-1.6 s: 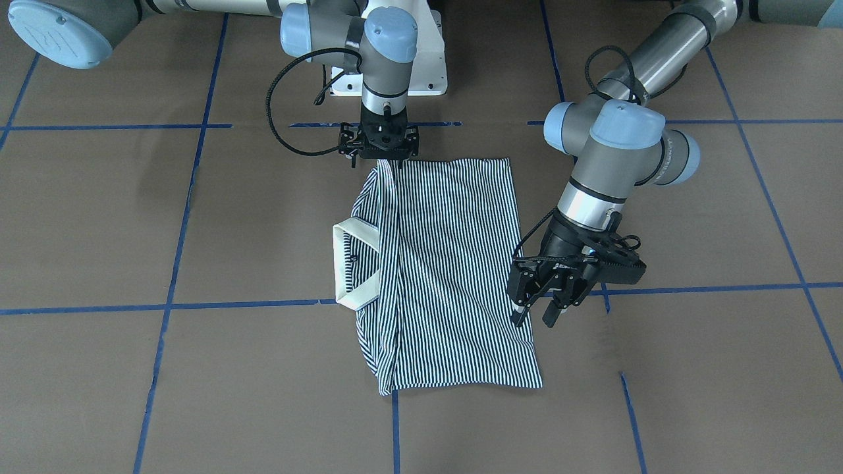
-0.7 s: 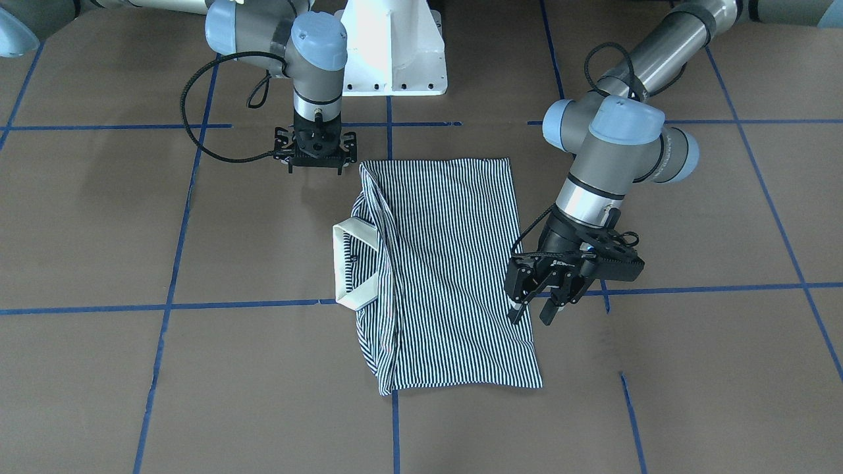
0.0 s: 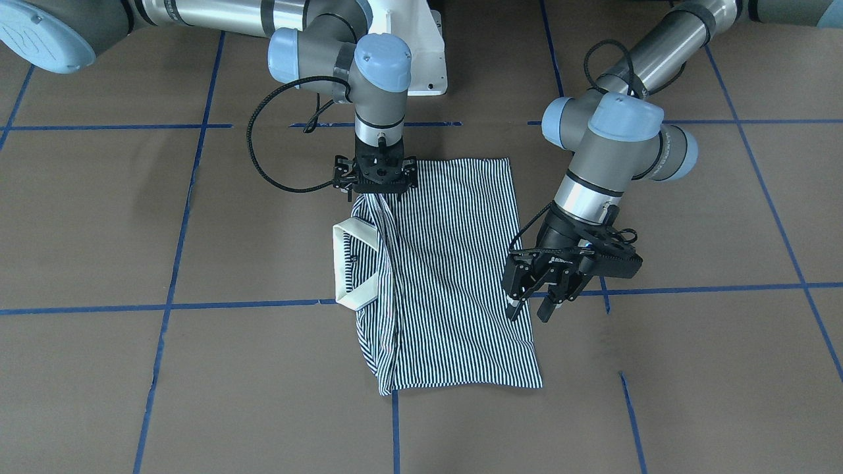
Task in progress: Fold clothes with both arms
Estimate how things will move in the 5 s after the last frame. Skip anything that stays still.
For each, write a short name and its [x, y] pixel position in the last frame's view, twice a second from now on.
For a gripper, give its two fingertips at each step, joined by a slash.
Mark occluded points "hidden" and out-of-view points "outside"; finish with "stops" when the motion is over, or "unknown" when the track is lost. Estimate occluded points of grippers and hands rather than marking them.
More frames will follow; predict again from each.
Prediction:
robot's right gripper: [396, 198]/[352, 199] [391, 207]/[347, 207] [354, 220]/[308, 220] [337, 221]/[290, 222] [386, 250]/[338, 253] [383, 279]/[335, 282] [358, 282]/[309, 285] [391, 251]/[344, 245] [409, 213]/[371, 199] [395, 192]/[362, 176] [394, 183]/[364, 167]

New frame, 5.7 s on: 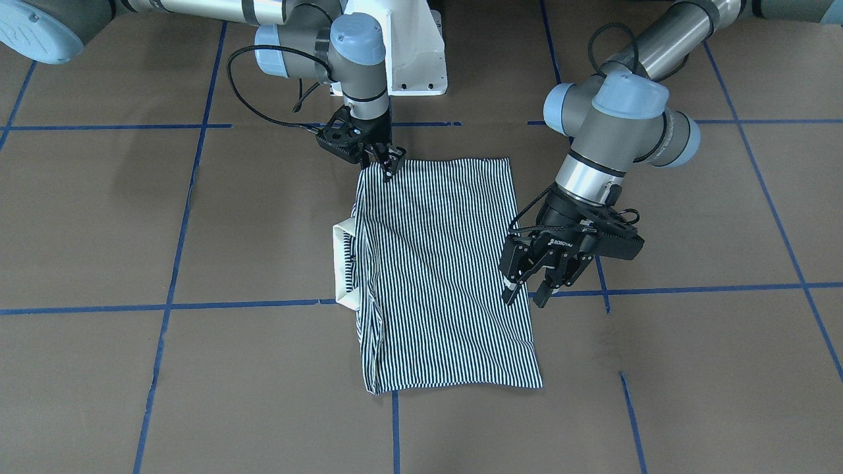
striped shirt: [441, 275] [439, 275] [437, 274] [434, 271] [430, 266] [427, 261] [427, 261] [427, 261] [426, 260] [425, 259] [418, 241]
robot's left gripper: [536, 305]/[506, 302] [536, 304]/[506, 301] [521, 286]/[493, 283] [515, 243]/[489, 240] [514, 183]/[492, 182] [500, 161]/[479, 165] [497, 152]/[477, 157] [492, 149]/[475, 153] [489, 148]/[475, 151] [480, 146]/[479, 147] [468, 121]/[468, 121]
robot's right gripper: [389, 180]/[367, 168] [380, 177]/[378, 176] [377, 172]/[375, 171] [365, 162]/[363, 161] [365, 157]/[363, 156] [363, 156]/[362, 155] [363, 155]/[361, 155] [364, 155]/[362, 154] [365, 154]/[363, 153] [365, 154]/[363, 153] [353, 129]/[351, 129]

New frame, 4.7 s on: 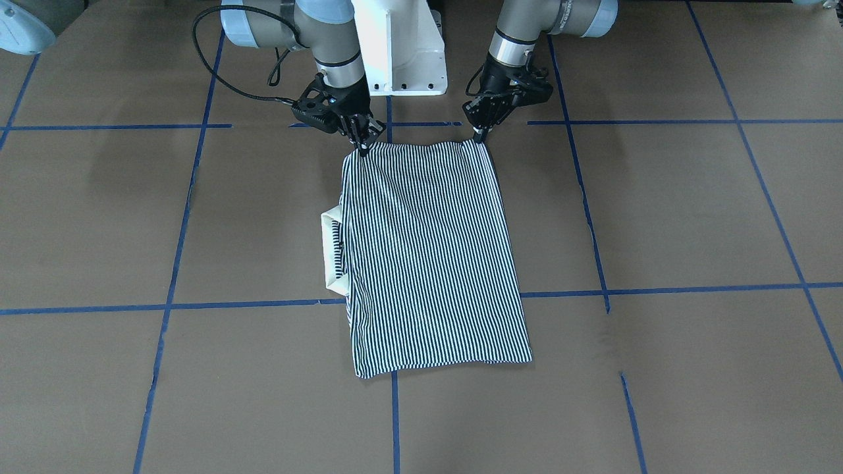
striped shirt: [425, 259] [412, 227] [402, 212] [405, 240] [407, 256] [410, 264] [412, 271] stops
robot's left gripper: [476, 140]/[475, 140] [464, 96]/[464, 96] [469, 117]/[469, 117] [485, 199]/[484, 199] [518, 309]/[515, 309] [565, 357]/[542, 360] [573, 314]/[551, 315] [675, 289]/[651, 285] outside outside outside
robot's right gripper: [364, 151]/[362, 150] [345, 108]/[343, 107] [347, 148]/[345, 147] [369, 242]/[367, 241] [369, 321]/[363, 317] [358, 374]/[322, 348] [275, 350]/[232, 330] [91, 340]/[37, 334] outside outside outside

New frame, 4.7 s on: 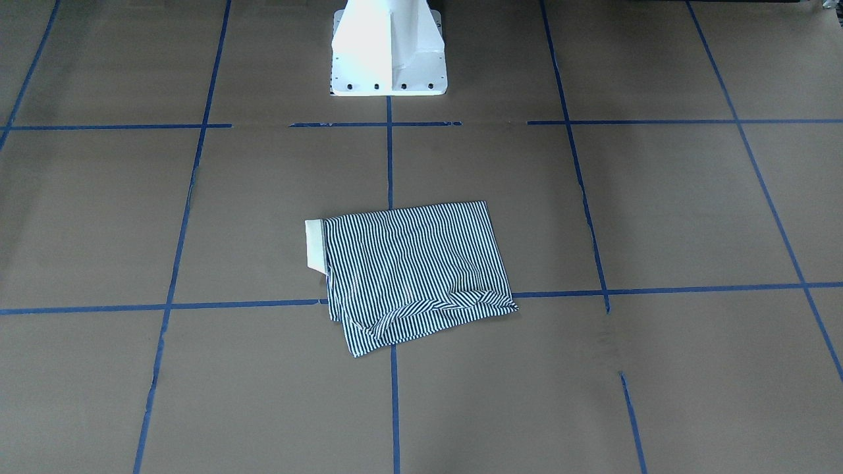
robot's left gripper: outside outside outside outside/[837, 160] outside/[837, 164] outside/[838, 169] outside/[841, 175] outside stops

